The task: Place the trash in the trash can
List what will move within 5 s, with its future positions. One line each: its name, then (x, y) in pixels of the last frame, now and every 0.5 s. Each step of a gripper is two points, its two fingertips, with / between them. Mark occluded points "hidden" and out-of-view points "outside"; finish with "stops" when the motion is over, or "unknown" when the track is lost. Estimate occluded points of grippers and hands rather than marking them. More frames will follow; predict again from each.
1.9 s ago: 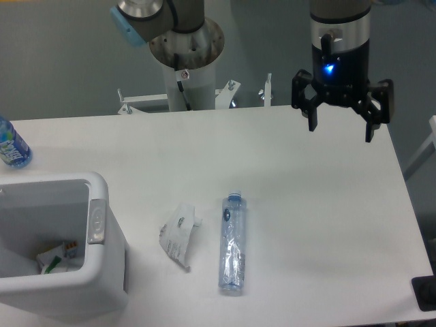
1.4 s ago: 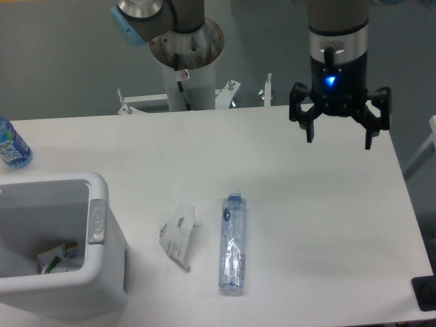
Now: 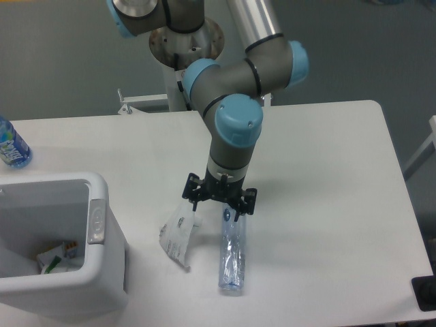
crumpled white wrapper: (178, 235) (178, 235) (178, 235) (183, 244) (191, 246) (175, 244) (87, 228) (48, 243) (59, 250) stops
gripper: (236, 217)/(198, 208) (216, 225)/(180, 214) (201, 224)/(190, 221) (196, 222)/(196, 222) (194, 222)/(194, 222) (188, 215)/(188, 215) (93, 180)/(93, 180) (54, 192)/(16, 175) (95, 195)/(36, 172) (225, 217)/(172, 208) (284, 242)/(234, 244)

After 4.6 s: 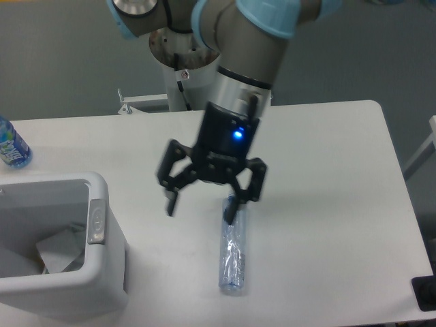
clear plastic bottle: (232, 244) (232, 244) (232, 244) (232, 244) (232, 244) (232, 244) (231, 244) (231, 244) (232, 243) (231, 248) (225, 261)
gripper: (230, 219)/(177, 211) (285, 244)/(235, 246) (266, 265)/(223, 257) (245, 275)/(206, 265) (246, 276)/(208, 266) (251, 278)/(214, 269) (247, 279)/(213, 271) (243, 279)/(218, 273) (243, 279)/(219, 273) (245, 281)/(220, 275) (238, 302)/(207, 299)

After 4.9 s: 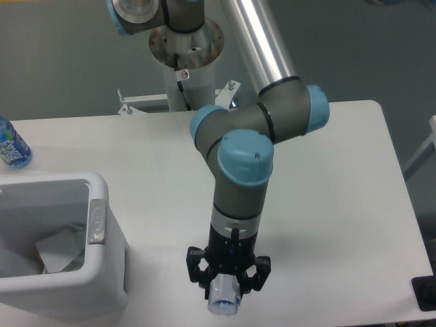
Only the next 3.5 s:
clear plastic bottle: (228, 258) (215, 270) (151, 258) (86, 245) (31, 236) (44, 255) (41, 264) (41, 264)
gripper: (237, 299)/(207, 295) (230, 311)/(193, 307) (171, 296)/(127, 288) (84, 273)/(38, 260) (18, 272)/outside (31, 268)/outside (158, 269)/(92, 258) (275, 228)/(211, 228)

